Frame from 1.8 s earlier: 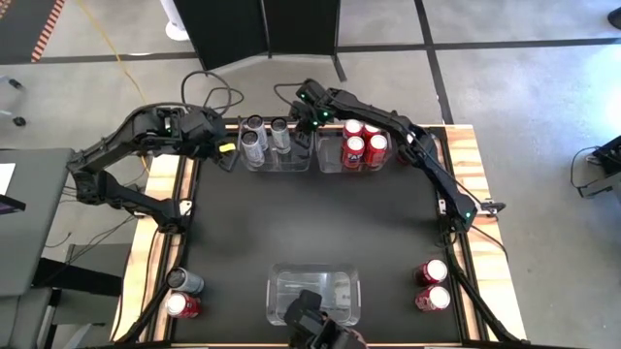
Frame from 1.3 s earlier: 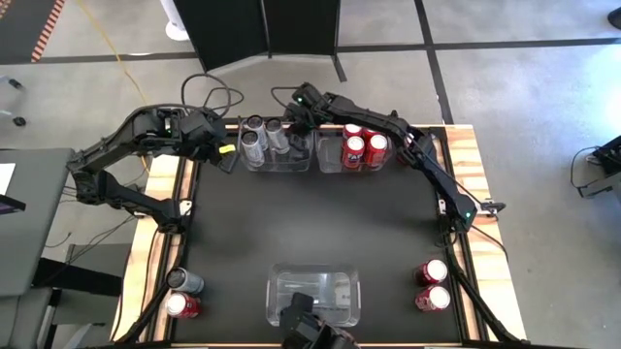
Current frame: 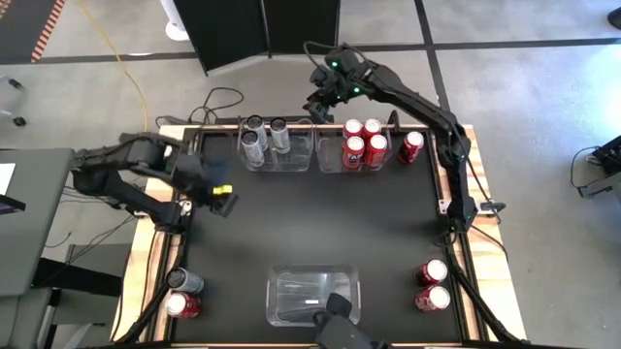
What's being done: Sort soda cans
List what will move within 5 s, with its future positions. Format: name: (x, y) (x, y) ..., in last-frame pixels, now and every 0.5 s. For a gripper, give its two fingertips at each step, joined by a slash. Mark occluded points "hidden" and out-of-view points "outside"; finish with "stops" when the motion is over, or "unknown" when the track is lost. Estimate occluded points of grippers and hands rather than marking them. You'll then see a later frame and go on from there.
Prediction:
silver soda can: (185, 281) (185, 281) (185, 281) (185, 281) (199, 257) (222, 217) (246, 178) (262, 158) (278, 143) (279, 148) (279, 150)
robot's left gripper: (223, 206)/(231, 211) (189, 250)/(211, 258) (167, 274)/(189, 284) (167, 276)/(188, 287) (183, 275)/(197, 283) (204, 237)/(217, 247) (232, 168)/(243, 177) (261, 143)/(269, 156) (265, 139)/(272, 152) (271, 143)/(276, 156) (271, 143)/(279, 158)
robot's right gripper: (303, 108)/(307, 100) (300, 126)/(304, 116) (302, 145)/(306, 134) (302, 152)/(306, 142) (306, 156)/(309, 147) (322, 155)/(325, 145) (332, 144)/(337, 134) (338, 155)/(345, 144) (338, 161)/(344, 151) stops

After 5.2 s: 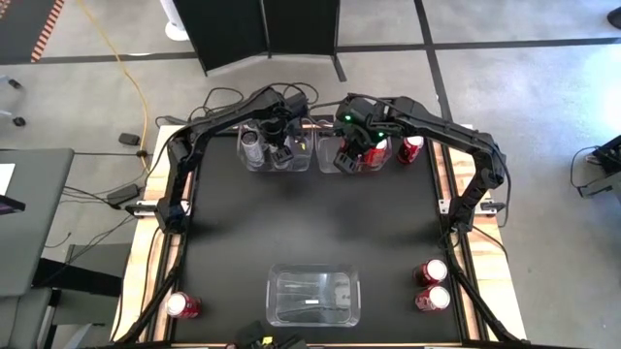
robot's left gripper: (270, 142)/(278, 159) (273, 124)/(283, 142) (261, 104)/(271, 118) (250, 110)/(251, 110) (243, 107)/(243, 107) (235, 121)/(235, 121) (236, 151)/(236, 151) (241, 160)/(241, 160) (241, 160)/(241, 160) (234, 147)/(238, 149) (235, 142)/(243, 145)
robot's right gripper: (335, 163)/(341, 152) (332, 158)/(338, 148) (332, 126)/(333, 125) (310, 129)/(310, 129) (298, 131)/(298, 131) (293, 129)/(293, 129) (293, 133)/(293, 133) (290, 129)/(290, 129) (297, 131)/(297, 131) (316, 118)/(316, 118) (337, 109)/(337, 109)

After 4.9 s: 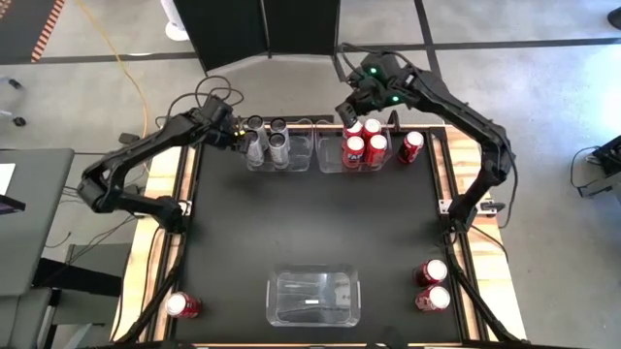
silver soda can: (279, 151) (279, 151) (277, 158) (275, 171) (275, 182) stops
silver soda can: (257, 133) (257, 133) (258, 140) (262, 150) (275, 155) (285, 157) stops
silver soda can: (280, 136) (280, 136) (280, 143) (282, 158) (289, 172) (295, 176) stops
silver soda can: (252, 149) (252, 149) (250, 155) (250, 161) (258, 161) (268, 160) stops
clear plastic bin: (276, 145) (276, 145) (274, 153) (275, 166) (280, 176) stops
robot's left gripper: (234, 141)/(243, 144) (236, 152)/(240, 153) (234, 161)/(235, 161) (236, 169)/(237, 169) (245, 158)/(245, 158) (256, 155)/(257, 155) (253, 145)/(257, 150) (245, 162)/(250, 168) (253, 191)/(259, 196) (253, 187)/(259, 192) (252, 173)/(259, 178)
robot's right gripper: (335, 109)/(336, 109) (339, 112)/(339, 111) (338, 111)/(339, 110) (335, 116)/(336, 115) (327, 148)/(327, 147) (324, 155)/(324, 155) (325, 151)/(326, 150) (343, 158)/(343, 157) (332, 185)/(332, 185) (325, 183)/(325, 183) (324, 189)/(324, 189)

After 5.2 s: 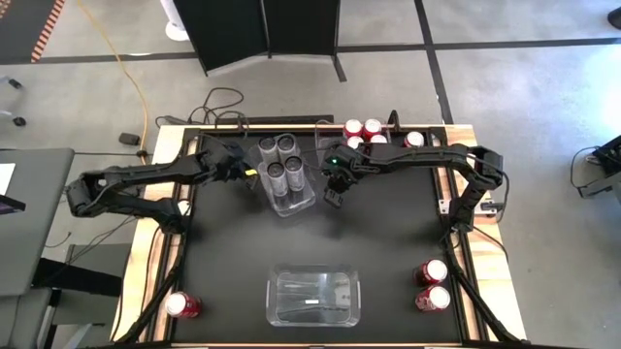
silver soda can: (278, 179) (278, 178) (278, 176) (278, 176) (278, 176) (278, 176) (278, 176) (271, 172) (264, 167) (260, 159) (258, 155)
silver soda can: (287, 153) (288, 153) (289, 152) (289, 152) (289, 152) (289, 152) (289, 152) (286, 149) (283, 146) (280, 140) (277, 136)
silver soda can: (295, 174) (295, 173) (295, 173) (295, 173) (295, 173) (295, 173) (295, 173) (289, 169) (283, 166) (278, 159) (276, 155)
silver soda can: (270, 154) (270, 154) (271, 154) (271, 154) (271, 154) (271, 154) (271, 154) (268, 149) (265, 144) (263, 137) (261, 133)
clear plastic bin: (284, 176) (285, 175) (285, 174) (285, 174) (285, 174) (285, 174) (285, 174) (280, 170) (274, 166) (269, 158) (266, 154)
robot's left gripper: (248, 163)/(256, 169) (247, 151)/(254, 155) (241, 156)/(250, 157) (250, 152)/(260, 153) (252, 144)/(253, 144) (252, 145)/(255, 145) (252, 148)/(254, 149) (254, 143)/(254, 143) (249, 133)/(250, 133) (254, 126)/(254, 126) (247, 118)/(249, 118)
robot's right gripper: (324, 191)/(324, 191) (327, 194)/(327, 194) (327, 188)/(327, 188) (328, 187)/(328, 187) (330, 187)/(330, 187) (331, 187)/(331, 187) (332, 187)/(332, 187) (334, 187)/(334, 187) (334, 186)/(334, 186) (337, 189)/(337, 189) (343, 173)/(343, 173)

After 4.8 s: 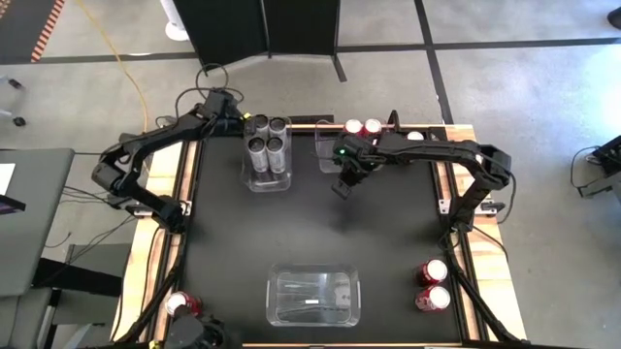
clear plastic bin: (353, 146) (353, 146) (353, 146) (353, 148) (352, 161) (355, 175) (358, 190) stops
red soda can: (351, 137) (351, 137) (351, 137) (351, 138) (348, 150) (350, 164) (351, 178) stops
red soda can: (371, 136) hidden (371, 136) (370, 137) (368, 148) (368, 159) (369, 171) stops
red soda can: hidden (353, 152) (353, 152) (353, 154) (354, 169) (358, 182) (362, 196) stops
red soda can: (376, 151) (376, 151) (376, 151) (375, 153) (374, 164) (378, 175) (382, 185) stops
robot's left gripper: (248, 121)/(248, 121) (245, 119)/(250, 120) (236, 103)/(243, 105) (238, 102)/(244, 105) (245, 107)/(251, 110) (250, 111)/(256, 114) (267, 129)/(270, 134) (300, 151)/(302, 158) (324, 164)/(326, 175) (333, 172)/(335, 182) (331, 174)/(332, 177)
robot's right gripper: (338, 186)/(338, 186) (341, 162)/(343, 159) (324, 168)/(329, 160) (325, 165)/(326, 163) (326, 188)/(326, 188) (340, 214)/(340, 214) (349, 229)/(348, 225) (347, 226)/(348, 212) (360, 176)/(368, 169) (385, 159)/(393, 155) (388, 160)/(395, 157)

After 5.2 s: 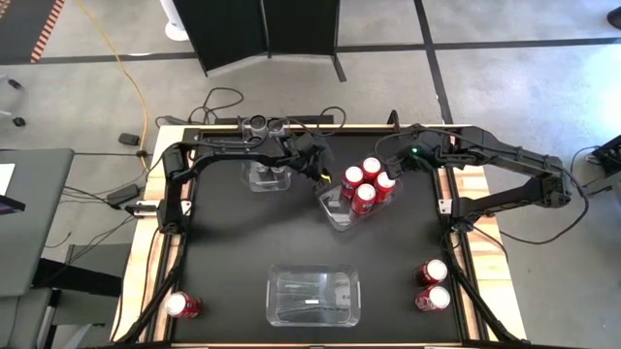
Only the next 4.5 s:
robot's left gripper: (331, 177)/(331, 178) (322, 178)/(322, 178) (318, 177)/(318, 177) (314, 172)/(314, 172) (303, 156)/(303, 156) (298, 151)/(298, 151) (297, 151)/(297, 151) (296, 152)/(296, 152) (288, 147)/(288, 147) (280, 145)/(282, 148)
robot's right gripper: (392, 161)/(398, 159) (393, 159)/(399, 157) (388, 156)/(394, 153) (378, 158)/(381, 156) (375, 162)/(377, 160) (374, 160)/(374, 160) (364, 150)/(364, 150) (355, 145)/(355, 145) (356, 126)/(361, 122) (376, 152)/(380, 150)

